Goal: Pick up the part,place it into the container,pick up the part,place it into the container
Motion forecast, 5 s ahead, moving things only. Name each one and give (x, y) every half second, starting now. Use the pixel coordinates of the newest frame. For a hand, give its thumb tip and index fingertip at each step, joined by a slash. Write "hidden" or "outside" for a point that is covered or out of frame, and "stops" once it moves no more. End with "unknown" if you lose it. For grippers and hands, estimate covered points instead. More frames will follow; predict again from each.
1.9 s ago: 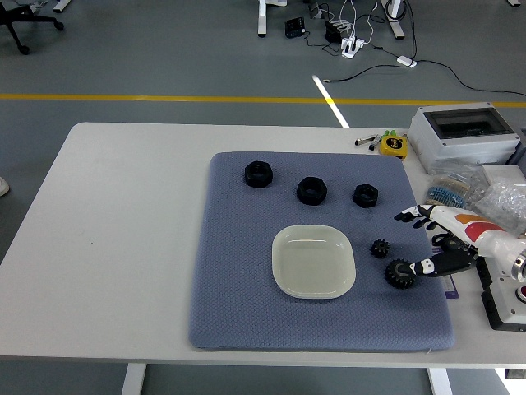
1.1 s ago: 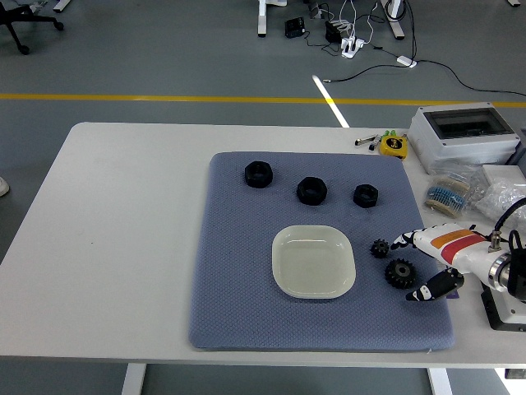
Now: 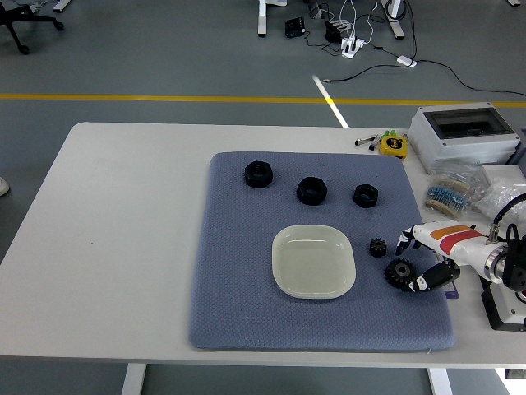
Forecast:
large black gear: (400, 274) (400, 274) (400, 274) (400, 274) (400, 274) (401, 273) (400, 266) (380, 251) (336, 250) (314, 258) (316, 264)
small black gear: (377, 248) (381, 249) (380, 249) (380, 249) hidden (389, 237) (389, 237) (389, 237) hidden hidden hidden
white and black robot hand: (403, 287)/(397, 253) (404, 289)/(400, 260) (403, 289)/(397, 253) (401, 294)/(391, 254) (395, 295)/(392, 256) (390, 285)/(395, 257) (387, 275)/(395, 252) (368, 260)/(375, 237) (325, 263)/(329, 237) (306, 274)/(305, 247) (312, 274)/(296, 228)
human hand with bracelet: outside outside outside (355, 162)/(360, 180) (387, 219)/(384, 232) (382, 197)/(378, 215) (211, 116)/(207, 128) outside outside outside outside

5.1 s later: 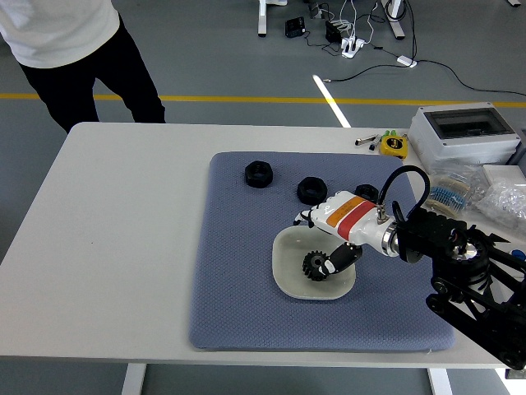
small black gear: hidden (389, 237) (389, 237) (389, 237) (390, 236) (391, 235) (391, 233) (381, 225) (348, 238) (319, 256) (315, 256)
white and black robot hand: (313, 274)/(294, 223) (347, 230)/(344, 183) (378, 242)/(381, 204) (381, 248)/(388, 218) (383, 247)/(392, 225) (384, 245)/(392, 226) (384, 243)/(392, 224) (375, 236)/(382, 217) (344, 251)/(347, 229) (316, 270)/(316, 246) (312, 269)/(313, 246)

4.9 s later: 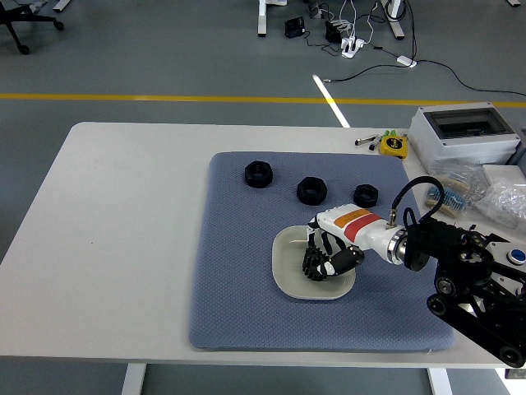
white and black robot hand: (311, 269)/(311, 246) (317, 269)/(319, 247) (315, 270)/(317, 249) (324, 269)/(321, 248) (340, 244)/(342, 215) (380, 175)/(388, 141) (468, 143)/(450, 124) (489, 145)/(465, 141) (472, 158)/(451, 157) (472, 162)/(449, 162) (476, 162)/(452, 164)

